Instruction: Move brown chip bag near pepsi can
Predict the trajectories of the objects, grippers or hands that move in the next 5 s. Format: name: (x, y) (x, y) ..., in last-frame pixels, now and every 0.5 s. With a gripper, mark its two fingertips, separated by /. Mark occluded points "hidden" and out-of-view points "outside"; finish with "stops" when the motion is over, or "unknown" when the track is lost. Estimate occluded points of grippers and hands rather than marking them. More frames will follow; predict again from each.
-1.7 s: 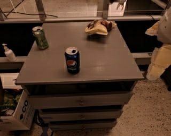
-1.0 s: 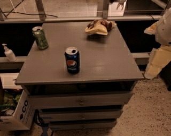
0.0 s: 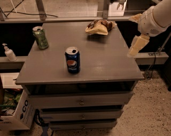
brown chip bag: (100, 27) (100, 27) (100, 27) (100, 27) (100, 27) (100, 27) (100, 27) (98, 27) (98, 26) (97, 26) (96, 25)
robot gripper: (129, 56)/(129, 19) (126, 51)/(127, 16) (122, 47)/(126, 13) (115, 42)/(120, 8) (109, 39)/(115, 7) (104, 38)/(111, 8) (100, 39)/(108, 12) (97, 39)/(105, 14) (96, 38)/(104, 16) (95, 38)/(102, 19) (93, 41)/(100, 21)

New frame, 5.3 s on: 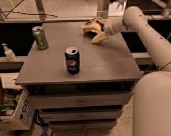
brown chip bag: (96, 25) (94, 25) (94, 25) (95, 23) (98, 23) (97, 23) (95, 23) (97, 26) (98, 29) (99, 31) (101, 33)
robot gripper: (93, 41)/(99, 21) (93, 33)/(96, 22) (95, 27)/(96, 21) (96, 22)/(97, 19) (98, 21)/(99, 17) (97, 21)/(99, 17) (97, 20)/(99, 16) (100, 22)/(101, 18) (103, 24)/(104, 20) (105, 27)/(107, 23) (108, 29)/(109, 25)

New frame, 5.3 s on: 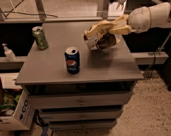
brown chip bag: (101, 35) (102, 42) (102, 49) (101, 55) (98, 57) (96, 57) (95, 57) (96, 57) stops
robot gripper: (109, 31)/(110, 26) (112, 39)/(112, 34) (114, 47)/(114, 42) (111, 54)/(111, 49) (108, 59)/(107, 54) (105, 62)/(104, 57) (103, 62)/(103, 57) (104, 60)/(103, 55) (109, 66)/(100, 49) (116, 71)/(99, 40) (123, 65)/(108, 29)

